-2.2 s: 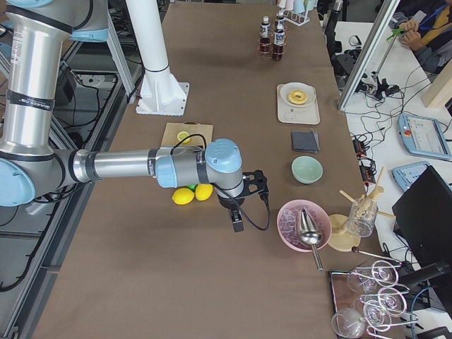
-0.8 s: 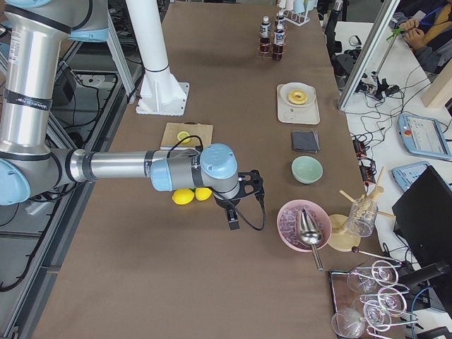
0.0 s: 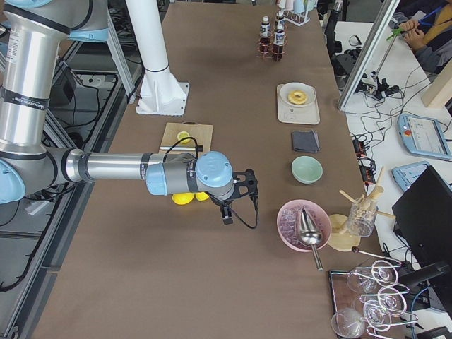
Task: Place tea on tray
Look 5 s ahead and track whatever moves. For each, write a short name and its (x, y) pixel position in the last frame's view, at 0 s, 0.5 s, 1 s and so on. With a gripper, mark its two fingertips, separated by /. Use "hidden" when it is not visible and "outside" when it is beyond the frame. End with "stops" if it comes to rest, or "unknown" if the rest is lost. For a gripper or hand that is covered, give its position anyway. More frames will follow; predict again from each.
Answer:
tea bottle with white cap: (265, 37) (265, 37) (265, 37) (265, 37) (265, 36) (267, 29) (268, 17) (263, 16) (254, 28) (244, 40) (242, 55)
robot's left gripper: (255, 1)/(254, 6) (262, 13)/(262, 18) (267, 16)/(265, 22) (266, 17)/(265, 23) (266, 20)/(265, 22) (268, 13)/(268, 15) outside outside (256, 2)/(256, 3) (248, 22)/(248, 24) (243, 50)/(243, 53)

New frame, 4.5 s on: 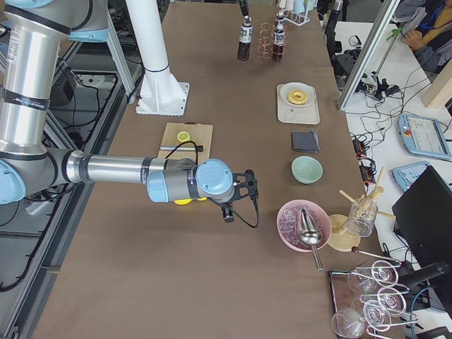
tea bottle with white cap: (244, 40) (242, 55) (239, 70) (236, 85) stops
robot's left gripper: (248, 22)/(248, 24) (243, 50)/(243, 53) (240, 65)/(240, 68) (238, 67)/(237, 71) (238, 68)/(237, 71) (238, 68)/(237, 71) (238, 68)/(237, 71) (237, 68)/(237, 71) (237, 60)/(236, 69) (247, 45)/(246, 54) (259, 25)/(257, 33)
robot's right gripper: (225, 189)/(230, 213) (225, 189)/(230, 214) (225, 189)/(230, 214) (225, 189)/(230, 214) (224, 190)/(229, 214) (224, 191)/(229, 215) (224, 191)/(229, 215) (225, 190)/(230, 214) (234, 176)/(239, 201) (253, 138)/(259, 160) (259, 97)/(264, 114)

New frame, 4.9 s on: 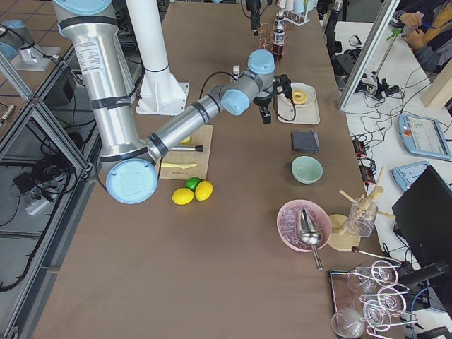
tea bottle with white cap: (236, 85) (236, 85) (236, 85) (236, 85) (236, 85) (236, 85) (242, 83) (255, 80) (281, 87) (295, 94) (297, 100)
robot's left gripper: (258, 28)/(256, 36) (263, 13)/(259, 20) (262, 6)/(258, 12) (257, 4)/(253, 9) (255, 3)/(250, 8) (254, 3)/(250, 7) (254, 3)/(250, 7) outside/(250, 4) outside/(246, 1) outside outside
robot's right gripper: (260, 104)/(265, 123) (253, 74)/(256, 90) (241, 57)/(242, 71) (237, 54)/(236, 67) (239, 62)/(238, 72) (238, 66)/(237, 75) (240, 68)/(240, 72) (257, 62)/(257, 66) (288, 68)/(288, 72) (301, 77)/(302, 81) (302, 82)/(303, 86)

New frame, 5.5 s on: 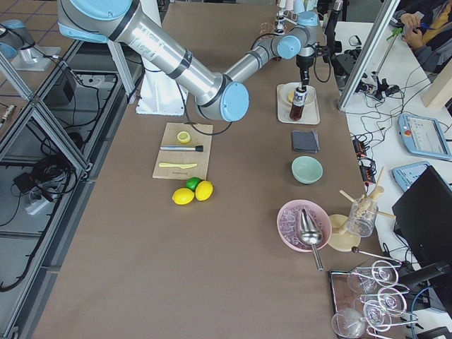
robot's right gripper: (303, 85)/(303, 89) (303, 86)/(304, 90) (303, 85)/(304, 90) (304, 72)/(306, 84) (300, 83)/(303, 97) (280, 126)/(285, 141) (258, 164)/(264, 184) (234, 200)/(241, 222) (226, 217)/(233, 240) stops

